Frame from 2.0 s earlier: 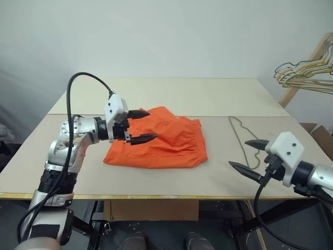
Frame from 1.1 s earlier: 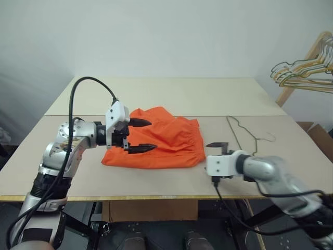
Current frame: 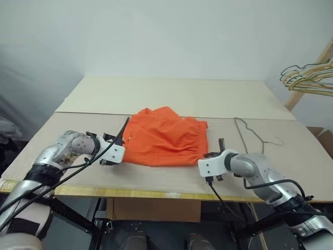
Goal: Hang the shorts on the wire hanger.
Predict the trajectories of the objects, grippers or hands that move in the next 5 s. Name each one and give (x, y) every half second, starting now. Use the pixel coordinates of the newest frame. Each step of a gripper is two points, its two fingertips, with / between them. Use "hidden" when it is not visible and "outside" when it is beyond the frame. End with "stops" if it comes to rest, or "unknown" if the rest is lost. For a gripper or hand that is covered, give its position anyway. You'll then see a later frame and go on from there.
orange shorts: (163, 139) (166, 138) (163, 143) (163, 150) (173, 122) (190, 60) (188, 106) (174, 152) (181, 104) (188, 57) (183, 93)
green wire hanger: (255, 144) (259, 145) (252, 142) (251, 142) (254, 143) (257, 142) (254, 141) (244, 141) (251, 142) (258, 143) (252, 140)
left gripper: (125, 143)/(123, 158) (125, 146)/(124, 151) (118, 159)/(118, 162) (117, 175)/(117, 178) (129, 113)/(129, 116) (139, 5)/(140, 9) (150, 95)/(150, 98) (126, 178)/(125, 182) (124, 104)/(123, 106) (121, 30)/(121, 30) (150, 69)/(150, 72)
right gripper: (203, 155)/(204, 159) (204, 155)/(205, 158) (206, 159)/(207, 162) (210, 166)/(211, 169) (223, 117)/(223, 120) (252, 18)/(250, 21) (234, 99)/(233, 103) (225, 168)/(226, 172) (242, 102)/(242, 106) (260, 37)/(257, 40) (232, 87)/(230, 91)

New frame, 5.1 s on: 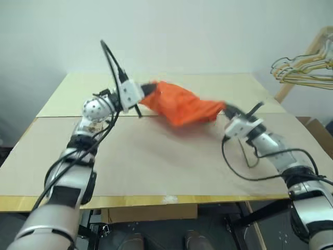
orange shorts: (181, 105) (170, 135) (167, 151) (166, 157) (166, 161) (167, 161) (167, 162) (163, 163) stops
green wire hanger: (250, 140) (240, 138) (241, 140) (242, 140) (242, 140) (247, 142) (248, 141) (244, 139) (245, 139) (230, 127) (212, 112)
left gripper: (157, 84)/(157, 87) (142, 148)/(141, 151) (133, 188)/(132, 191) (131, 201)/(129, 205) (129, 198)/(127, 208) (129, 146)/(126, 167) (160, 129)/(160, 142) (187, 120)/(185, 145) (186, 122)/(185, 145) (180, 113)/(181, 135) (173, 102)/(177, 121)
right gripper: (224, 105)/(223, 108) (213, 145)/(213, 149) (212, 164)/(214, 168) (212, 173)/(214, 177) (214, 177)/(216, 188) (229, 168)/(230, 189) (246, 153)/(247, 156) (241, 147)/(242, 150) (235, 157)/(236, 161) (238, 146)/(238, 149) (243, 130)/(243, 133)

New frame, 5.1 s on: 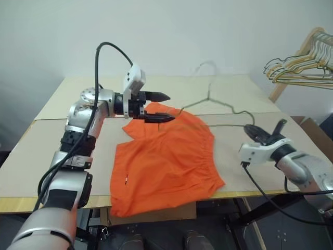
green wire hanger: (208, 108) (200, 112) (196, 107) (192, 112) (192, 124) (201, 129) (240, 137) (247, 158) (253, 180) (248, 173) (241, 167)
left gripper: (171, 98)/(175, 118) (168, 109)/(171, 122) (167, 123)/(167, 129) (163, 130)/(162, 132) (161, 133)/(160, 136) (159, 127)/(159, 136) (160, 110)/(162, 134) (166, 122)/(167, 147) (172, 134)/(171, 160) (171, 135)/(170, 160) (170, 135)/(169, 160)
right gripper: (245, 126)/(244, 129) (240, 123)/(239, 128) (237, 120)/(235, 127) (229, 130)/(225, 144) (225, 132)/(222, 146) (227, 151)/(226, 154) (243, 175)/(242, 178) (249, 196)/(249, 199) (255, 217)/(255, 220) (249, 209)/(249, 212) (242, 202)/(242, 205)

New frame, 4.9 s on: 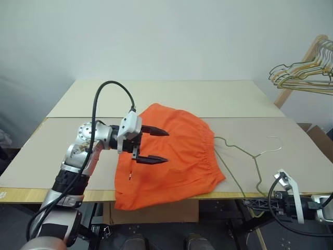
orange shorts: (167, 158) (163, 159) (160, 159) (157, 159) (158, 158) (162, 153) (167, 149) (164, 151) (159, 155) (154, 158) (153, 159)
green wire hanger: (242, 167) (234, 167) (229, 167) (227, 166) (224, 156) (220, 139) (216, 122) (200, 122) (189, 126) (178, 129) (175, 132)
left gripper: (170, 135)/(169, 160) (169, 134)/(168, 160) (169, 133)/(167, 159) (168, 133)/(166, 159) (167, 132)/(166, 158) (167, 130)/(166, 156) (167, 128)/(166, 154) (163, 124)/(161, 146) (157, 128)/(156, 141) (151, 131)/(150, 136) (149, 132)/(148, 135)
right gripper: (243, 201)/(243, 204) (239, 204)/(239, 207) (237, 204)/(237, 207) (236, 202)/(236, 205) (229, 190)/(229, 193) (222, 174)/(222, 177) (215, 158)/(216, 161) (212, 155)/(212, 158) (211, 152)/(211, 155) (211, 149)/(211, 152) (219, 153)/(213, 159)

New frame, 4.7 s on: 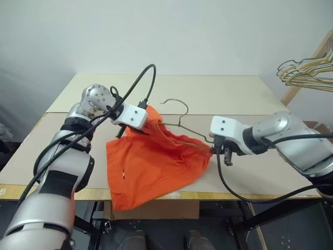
orange shorts: (153, 159) (153, 159) (153, 159) (153, 159) (154, 160) (160, 163) (169, 165) (172, 167) stops
green wire hanger: (176, 130) (175, 133) (175, 133) (175, 129) (177, 124) (174, 129) (168, 143) (173, 144) (175, 144) (175, 143) (179, 143)
left gripper: (150, 132)/(149, 135) (148, 131)/(147, 135) (147, 131)/(146, 134) (147, 129)/(146, 132) (148, 127)/(147, 130) (145, 132)/(144, 135) (139, 141)/(138, 143) (146, 141)/(145, 143) (147, 140)/(146, 143) (147, 140)/(146, 143) (145, 134)/(144, 143)
right gripper: (210, 148)/(210, 152) (224, 156)/(215, 164) (218, 158)/(203, 167) (203, 152)/(197, 157) (204, 155)/(202, 157) (210, 154)/(209, 156) (218, 147)/(217, 150) (222, 147)/(213, 159) (199, 136)/(187, 154) (176, 134)/(171, 143) (178, 136)/(176, 139)

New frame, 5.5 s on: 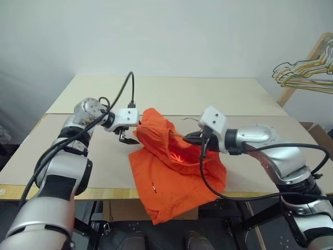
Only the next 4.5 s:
orange shorts: (176, 167) (180, 167) (185, 166) (190, 165) (197, 167) (200, 168) (199, 166) (198, 165) (197, 164) (195, 164)
green wire hanger: (185, 143) (193, 143) (200, 144) (205, 139) (206, 137) (204, 132) (202, 128) (201, 129) stops
left gripper: (142, 124)/(140, 143) (140, 125)/(139, 136) (138, 123)/(137, 127) (136, 127)/(135, 130) (142, 120)/(139, 134) (159, 117)/(154, 141) (169, 128)/(167, 140) (169, 131)/(168, 133) stops
right gripper: (184, 136)/(183, 139) (191, 137)/(190, 140) (199, 139)/(198, 141) (205, 134)/(204, 137) (207, 132)/(206, 135) (205, 127)/(204, 129) (202, 123)/(201, 126) (224, 115)/(220, 131) (238, 124)/(231, 143) (233, 141)/(229, 148)

